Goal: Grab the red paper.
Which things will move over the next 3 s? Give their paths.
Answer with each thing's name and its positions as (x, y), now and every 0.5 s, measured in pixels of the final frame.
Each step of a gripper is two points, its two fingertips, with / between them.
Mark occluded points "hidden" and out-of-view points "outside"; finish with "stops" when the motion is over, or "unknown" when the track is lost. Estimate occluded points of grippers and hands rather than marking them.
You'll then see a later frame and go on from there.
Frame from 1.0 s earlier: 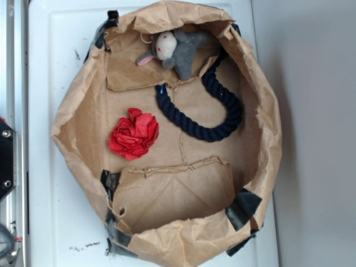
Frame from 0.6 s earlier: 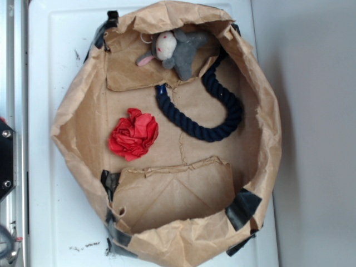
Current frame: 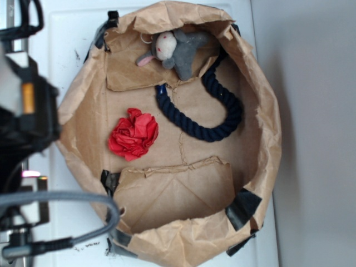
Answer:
crumpled red paper: (133, 135) (133, 135) (133, 135) (133, 135) (133, 135) (135, 133) (140, 130)
black robot gripper: (31, 203)/(27, 114) (90, 176)/(87, 95) (129, 146)/(129, 75) (128, 157)/(128, 93) (133, 167)/(133, 105) (143, 169)/(143, 105) (163, 167)/(163, 106)

